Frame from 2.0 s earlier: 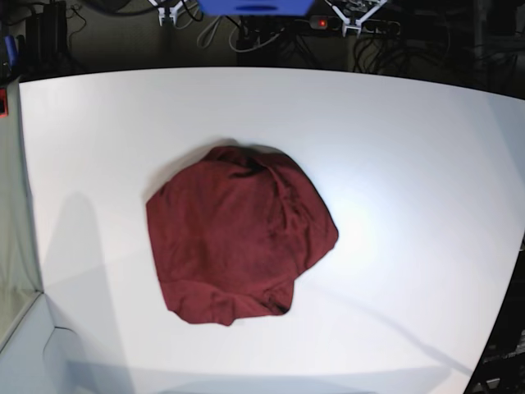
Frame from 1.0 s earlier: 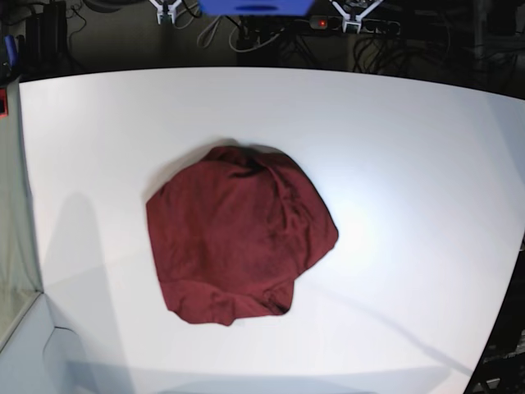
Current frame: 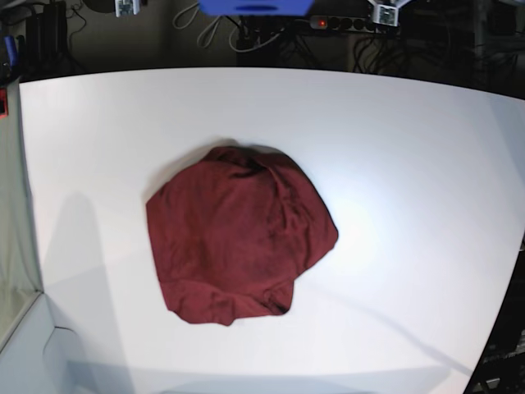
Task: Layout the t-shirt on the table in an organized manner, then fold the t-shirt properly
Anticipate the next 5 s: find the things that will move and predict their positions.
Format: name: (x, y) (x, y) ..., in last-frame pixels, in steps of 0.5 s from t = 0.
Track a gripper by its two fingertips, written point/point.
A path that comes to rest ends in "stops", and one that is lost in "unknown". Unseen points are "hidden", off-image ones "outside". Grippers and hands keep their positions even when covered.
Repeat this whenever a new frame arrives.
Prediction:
dark red t-shirt: (236, 234) (236, 234) (236, 234) (236, 234) (236, 234) (236, 234) (236, 234) (264, 257) (297, 274) (296, 270) (293, 270)
robot's left gripper: (367, 20)/(367, 20) (381, 72)/(381, 72) (383, 117)/(383, 117) (402, 218)/(365, 217) (370, 243)/(339, 244) (346, 234)/(317, 235) (323, 237)/(321, 237) (344, 380)/(342, 380) outside outside outside
robot's right gripper: (142, 4)/(141, 5) (115, 81)/(114, 82) (119, 152)/(106, 152) (119, 164)/(104, 164) (115, 170)/(100, 170) (114, 170)/(99, 170) (114, 170)/(99, 170) (111, 174)/(96, 174) (89, 177)/(75, 176) (89, 177)/(74, 176) (92, 166)/(78, 165)

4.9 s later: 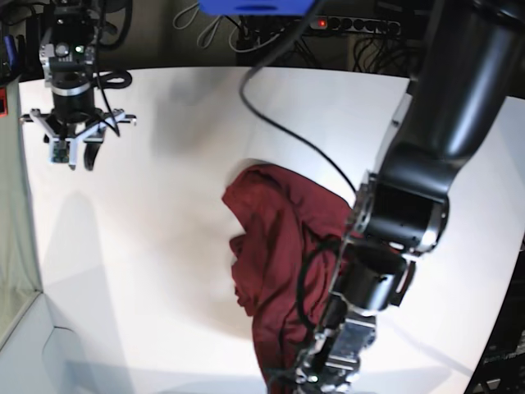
dark red t-shirt: (294, 271) (292, 266) (291, 265) (291, 265) (265, 262) (238, 258) (212, 254) (197, 249) stops
robot's left gripper: outside outside (425, 308)/(398, 305) (481, 243)/(456, 246) (488, 230)/(463, 234) (481, 233)/(457, 237) (427, 244)/(400, 243) (315, 234)/(288, 227) (254, 212)/(222, 198) (241, 214)/(210, 202) (251, 211)/(220, 201)
robot's right gripper: (90, 169)/(76, 168) (136, 167)/(122, 168) (220, 181)/(205, 184) (243, 202)/(215, 210) (247, 203)/(221, 211) (197, 200)/(194, 200) (68, 248)/(65, 247) (51, 237)/(49, 235) (61, 240)/(59, 238) (60, 238)/(58, 236) (57, 239)/(54, 237)

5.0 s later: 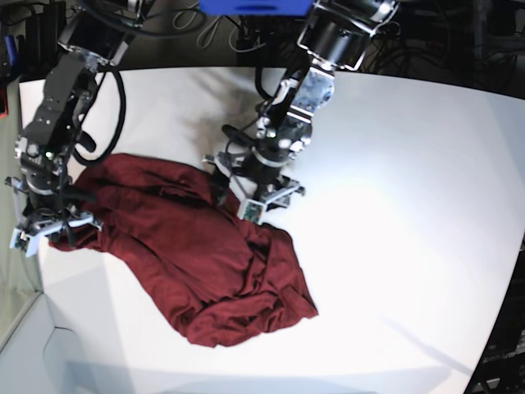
dark red t-shirt: (194, 248) (194, 247) (211, 250) (209, 213) (197, 219) (188, 232) (179, 245) (179, 245) (179, 245) (175, 245) (183, 250)
robot's left gripper: (251, 211)/(220, 201) (240, 205)/(236, 203) (318, 183)/(316, 182) (345, 71)/(343, 71) (393, 36)/(380, 34) (359, 120)/(314, 110) (275, 205)/(234, 196) (287, 229)/(249, 223) (282, 242)/(248, 242) (260, 238)/(258, 238) (305, 329)/(303, 329)
robot's right gripper: (57, 239)/(54, 237) (52, 241)/(49, 240) (52, 237)/(49, 236) (47, 223)/(45, 221) (41, 219)/(39, 217) (42, 218)/(40, 217) (44, 219)/(41, 217) (44, 219)/(41, 218) (49, 223)/(47, 222) (49, 223)/(47, 222) (50, 240)/(47, 239)

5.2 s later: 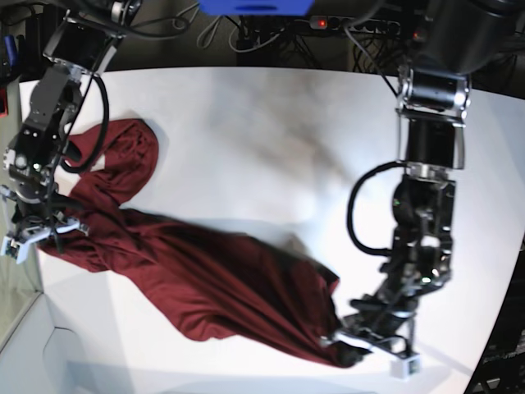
dark red t-shirt: (189, 253) (201, 251) (201, 254) (199, 255) (205, 256) (209, 256) (209, 256) (214, 254) (229, 248) (257, 225) (258, 224)
robot's left gripper: (342, 360)/(340, 361) (383, 333)/(382, 334) (367, 355)/(366, 356) (392, 342)/(354, 361) (387, 265)/(350, 281) (367, 276)/(328, 290) (354, 274)/(350, 275) (335, 288)/(334, 288) (422, 251)/(421, 251) (443, 164)/(442, 164) (440, 154)/(439, 154)
robot's right gripper: (45, 243)/(43, 242) (61, 248)/(58, 247) (53, 284)/(51, 283) (55, 315)/(53, 314) (68, 292)/(65, 291) (70, 284)/(68, 283) (70, 284)/(68, 283) (66, 285)/(63, 284) (60, 270)/(57, 270) (66, 268)/(64, 267) (76, 266)/(52, 262)

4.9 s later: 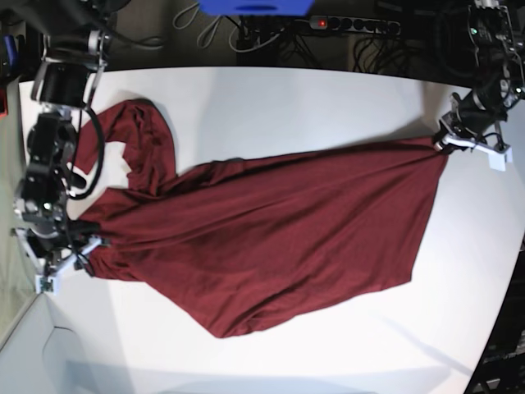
dark red t-shirt: (258, 223) (257, 227) (254, 220) (251, 212) (250, 208) (250, 208) (249, 208) (249, 208) (249, 208) (249, 208) (223, 242)
robot's left gripper: (440, 153)/(439, 154) (445, 180)/(444, 180) (447, 191)/(446, 192) (444, 183)/(443, 184) (441, 170)/(441, 171) (441, 169)/(440, 170) (441, 169)/(440, 170) (436, 167)/(435, 168) (436, 166)/(435, 167) (436, 172)/(435, 172) (437, 254)/(436, 254)
robot's right gripper: (80, 266)/(59, 263) (135, 207)/(107, 204) (163, 164)/(137, 162) (129, 121)/(113, 121) (104, 111)/(88, 110) (117, 94)/(101, 93) (128, 151)/(102, 148) (123, 168)/(97, 165) (128, 168)/(103, 164) (109, 161)/(107, 161) (54, 242)/(52, 241)

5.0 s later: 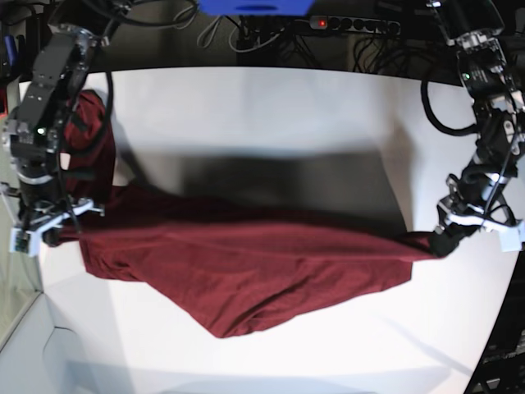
dark red t-shirt: (223, 242) (221, 256) (225, 318) (241, 350) (249, 335) (277, 322) (300, 306) (315, 292) (317, 286) (318, 284) (318, 279)
robot's left gripper: (437, 254)/(436, 254) (440, 320)/(439, 321) outside outside outside (417, 314)/(416, 315) (439, 193)/(438, 194) (487, 179)/(486, 180) (479, 176)/(478, 176) (469, 158)/(468, 158) (505, 172)/(504, 173)
robot's right gripper: (54, 242)/(52, 241) (40, 287)/(38, 287) outside outside outside (59, 366)/(57, 366) (105, 328)/(103, 328) (124, 327)/(117, 325) (142, 316)/(129, 313) (202, 281)/(188, 281) (234, 243)/(220, 244)

